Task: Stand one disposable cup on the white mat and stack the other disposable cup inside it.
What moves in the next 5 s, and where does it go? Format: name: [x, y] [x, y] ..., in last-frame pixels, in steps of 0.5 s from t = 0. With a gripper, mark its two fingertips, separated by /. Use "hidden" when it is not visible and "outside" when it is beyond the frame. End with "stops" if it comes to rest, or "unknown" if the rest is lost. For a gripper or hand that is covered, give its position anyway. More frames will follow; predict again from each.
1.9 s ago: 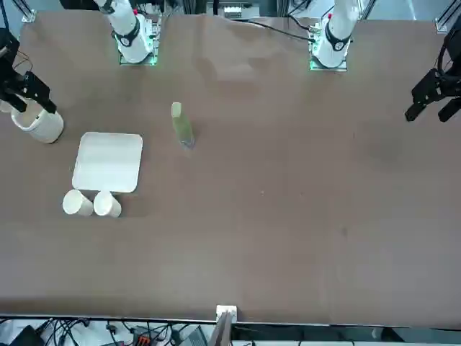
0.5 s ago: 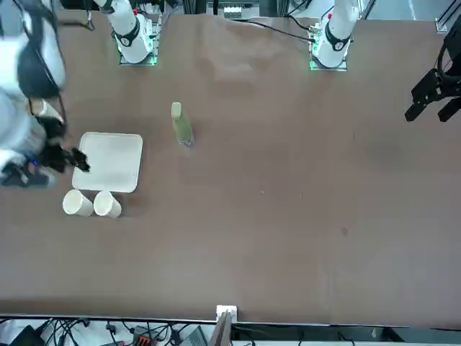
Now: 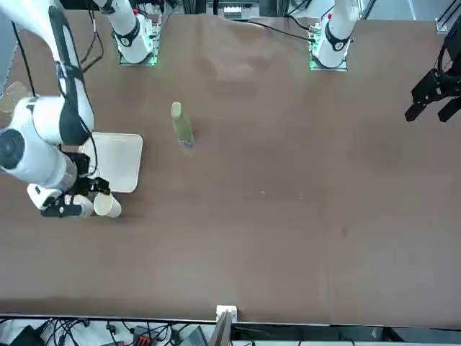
white disposable cup: [107, 205] [107, 205] [107, 205] [103, 194] [98, 184] [94, 173] [98, 167] [102, 161] [104, 157] stops
left gripper: [109, 192]/[86, 203] [115, 198]/[94, 211] [122, 200]/[105, 215] [117, 189]/[100, 204] [112, 178]/[95, 193] [107, 167]/[89, 182] [110, 162]/[93, 176] [114, 157]/[97, 171] [114, 154]/[97, 167] [104, 156]/[83, 165] [97, 169]/[74, 178]

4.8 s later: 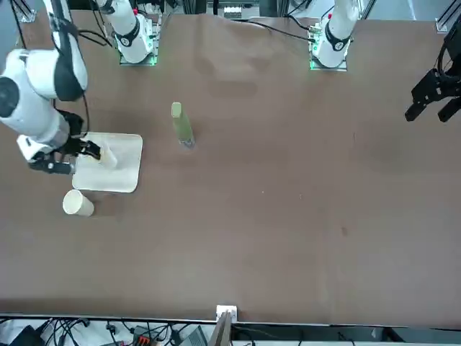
white disposable cup: [78, 203] [78, 203] [78, 203] [78, 203] [78, 204] [75, 205] [68, 196] [62, 166] [79, 147] [82, 144] [85, 144]
left gripper: [99, 156]/[76, 164] [94, 182]/[72, 192] [92, 201]/[70, 213] [94, 203]/[74, 215] [89, 203]/[73, 214] [86, 203]/[71, 214] [78, 194]/[60, 206] [74, 165]/[54, 177] [89, 144]/[72, 157] [93, 140]/[76, 153] [95, 141]/[79, 153]

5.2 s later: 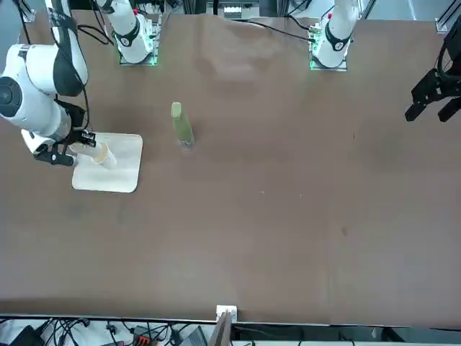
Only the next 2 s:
white disposable cup: [85, 146] [93, 148] [102, 153] stops
left gripper: [95, 143]/[79, 155] [102, 143]/[87, 157] [104, 145]/[84, 159] [75, 128]/[49, 133] [53, 115]/[23, 115]

